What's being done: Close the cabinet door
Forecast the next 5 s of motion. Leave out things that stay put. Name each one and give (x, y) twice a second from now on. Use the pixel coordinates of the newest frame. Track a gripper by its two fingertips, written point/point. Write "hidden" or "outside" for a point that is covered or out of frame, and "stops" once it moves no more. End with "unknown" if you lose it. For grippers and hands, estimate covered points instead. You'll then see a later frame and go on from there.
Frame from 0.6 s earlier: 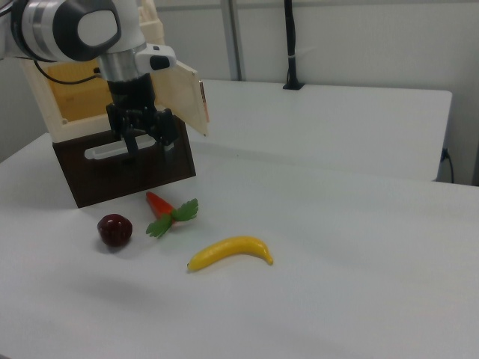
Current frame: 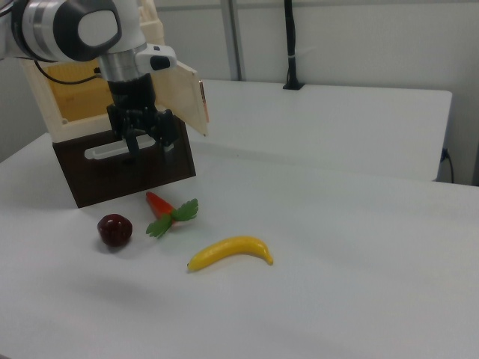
cream cabinet door with orange handle: (179, 91) (179, 91) (179, 91) (179, 91) (178, 91) (178, 92) (165, 95) (143, 96) (123, 90) (103, 85) (103, 85)
gripper: (169, 160)/(139, 153) (162, 164)/(149, 161) (157, 154)/(157, 154) (170, 83)/(170, 83) (183, 40)/(183, 40) (192, 55)/(191, 54) (179, 66)/(179, 66) (145, 66)/(145, 66) (98, 66)/(98, 66) (96, 70)/(96, 70) (110, 105)/(110, 105)

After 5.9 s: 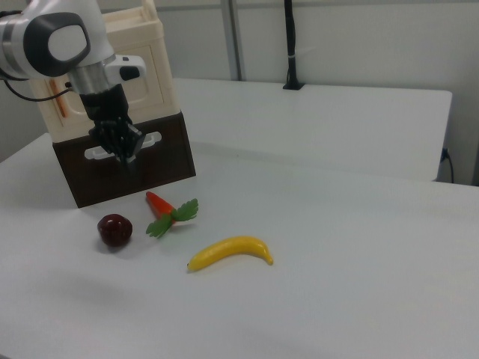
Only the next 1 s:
gripper: (134, 170)/(134, 170) (145, 173)/(125, 170) (153, 163)/(122, 157)

